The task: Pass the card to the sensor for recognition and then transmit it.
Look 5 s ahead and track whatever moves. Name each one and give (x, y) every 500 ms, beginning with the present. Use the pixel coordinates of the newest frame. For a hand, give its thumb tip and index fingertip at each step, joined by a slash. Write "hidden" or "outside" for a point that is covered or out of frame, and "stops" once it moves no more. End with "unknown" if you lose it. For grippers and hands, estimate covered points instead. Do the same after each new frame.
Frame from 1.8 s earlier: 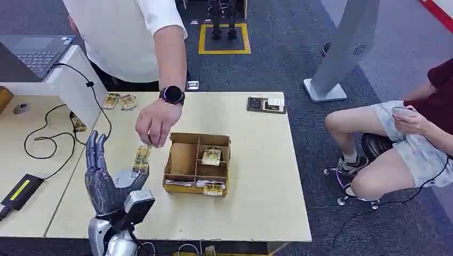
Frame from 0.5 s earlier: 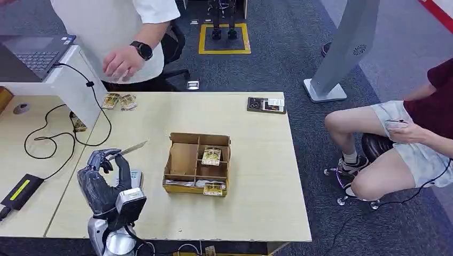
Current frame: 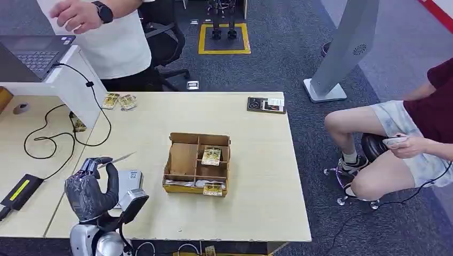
yellow printed card: (117, 160) (113, 172) (122, 187) (133, 197) (135, 193) (139, 183) (148, 181) (147, 183) (145, 183) (141, 179) (123, 177)
five-fingered robot hand: (110, 165)/(110, 159) (107, 177)/(108, 171) (117, 190)/(118, 185) (130, 200)/(131, 194) (131, 195)/(132, 190) (135, 185)/(137, 179) (145, 183)/(148, 177) (145, 185)/(147, 179) (144, 185)/(146, 179) (139, 181)/(141, 174) (121, 178)/(121, 173)
human hand, with controller on the right: (397, 134)/(387, 146) (395, 144)/(386, 153) (396, 151)/(387, 158) (393, 149)/(384, 156) (380, 140)/(368, 146) (366, 136)/(356, 142) (363, 137)/(352, 143) (364, 139)/(352, 144) (368, 138)/(355, 145) (370, 139)/(359, 144) (368, 145)/(357, 152)

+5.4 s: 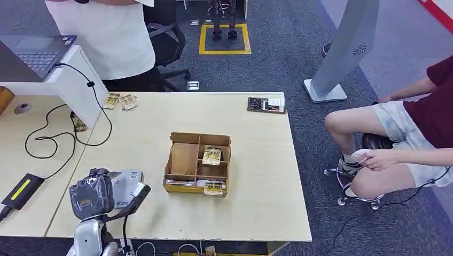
yellow printed card: (108, 176) (119, 176) (126, 174) (130, 172) (127, 172) (123, 169) (116, 160) (95, 155) (88, 148) (121, 118) (130, 104)
white card reader: (127, 188) (128, 188) (129, 188) (130, 189) (129, 193) (129, 198) (130, 204) stops
five-fingered robot hand: (107, 177)/(106, 171) (119, 180)/(119, 175) (125, 179)/(126, 173) (128, 175)/(129, 169) (125, 174)/(126, 168) (123, 171)/(124, 165) (121, 163)/(122, 158) (97, 158)/(97, 153) (87, 152)/(87, 147) (110, 149)/(80, 126) (123, 158)/(82, 130)
human hand, with watch on the left: outside (57, 2)/(52, 8) (71, 8)/(65, 16) (103, 51)/(102, 62) (118, 80)/(117, 91) (124, 101)/(124, 109) (127, 118)/(127, 124) (110, 124)/(108, 137) (103, 131)/(100, 141) (129, 109)/(130, 114) (133, 96)/(140, 100)
human hand, with controller on the right: (367, 151)/(356, 158) (367, 154)/(355, 160) (366, 153)/(355, 159) (372, 149)/(361, 156) (374, 149)/(363, 156) (380, 143)/(368, 150) (393, 128)/(380, 134) (387, 118)/(374, 124) (386, 105)/(371, 109) (396, 105)/(381, 109) (426, 106)/(410, 108)

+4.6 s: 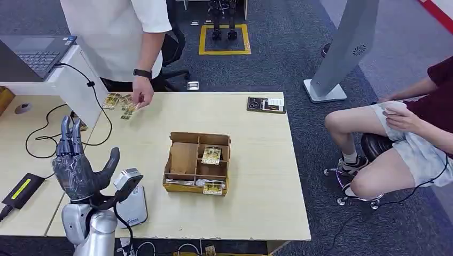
five-fingered robot hand: (116, 149)/(78, 121) (125, 160)/(83, 132) (148, 190)/(120, 162) (169, 212)/(157, 183) (184, 216)/(187, 186) (190, 210)/(197, 177) (189, 200)/(191, 165) (187, 191)/(186, 159) (181, 184)/(184, 175) (180, 185)/(184, 172) (177, 188)/(179, 165)
human hand, with watch on the left: (135, 103)/(137, 107) (132, 94)/(140, 98) (81, 35)/(80, 38) (51, 0)/(45, 2) stops
human hand, with controller on the right: (398, 105)/(383, 110) (433, 107)/(416, 108) (429, 105)/(412, 107) (418, 103)/(402, 105) (401, 99)/(386, 101) (393, 98)/(378, 101) (389, 102)/(374, 106) (386, 105)/(370, 110) (386, 105)/(371, 110) (385, 106)/(370, 110) (382, 110)/(367, 114)

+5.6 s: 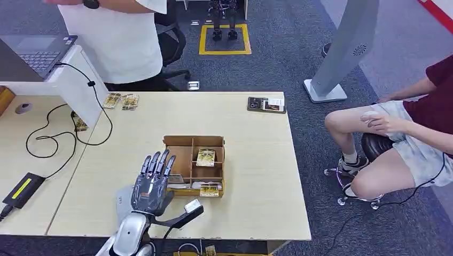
five-fingered robot hand: (173, 192)/(174, 156) (170, 189)/(167, 152) (167, 185)/(161, 148) (165, 184)/(158, 146) (166, 186)/(160, 148) (166, 189)/(164, 152) (164, 190)/(170, 153) (164, 186)/(169, 149) (163, 186)/(169, 149) (164, 190)/(172, 153) (164, 181)/(168, 168)
human hand, with controller on the right: (378, 114)/(363, 119) (382, 111)/(367, 116) (386, 108)/(371, 112) (386, 108)/(371, 111) (382, 110)/(366, 114) (384, 108)/(368, 112) (389, 103)/(374, 107) (393, 102)/(378, 105) stops

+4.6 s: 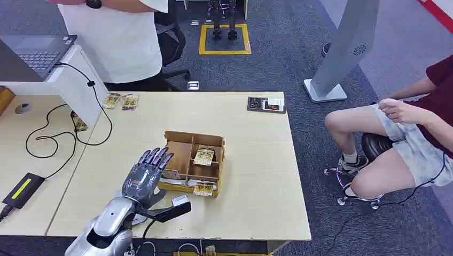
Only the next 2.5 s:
yellow printed card: (167, 174) (166, 176) (166, 178) (170, 165) (167, 149) (160, 112)
five-fingered robot hand: (165, 191)/(173, 153) (163, 179)/(167, 172) (163, 180)/(167, 172) (163, 168)/(166, 161) (156, 150)/(159, 144) (149, 112)/(151, 107)
human hand, with watch on the left: (52, 0)/(45, 2) (52, 0)/(45, 2) (52, 0)/(45, 2) (54, 0)/(48, 1) (94, 48)/(90, 64) (166, 101)/(174, 122)
human hand, with controller on the right: (395, 102)/(379, 105) (395, 102)/(379, 105) (396, 98)/(380, 102) (404, 85)/(389, 86) (388, 66)/(372, 67) (376, 57)/(360, 60)

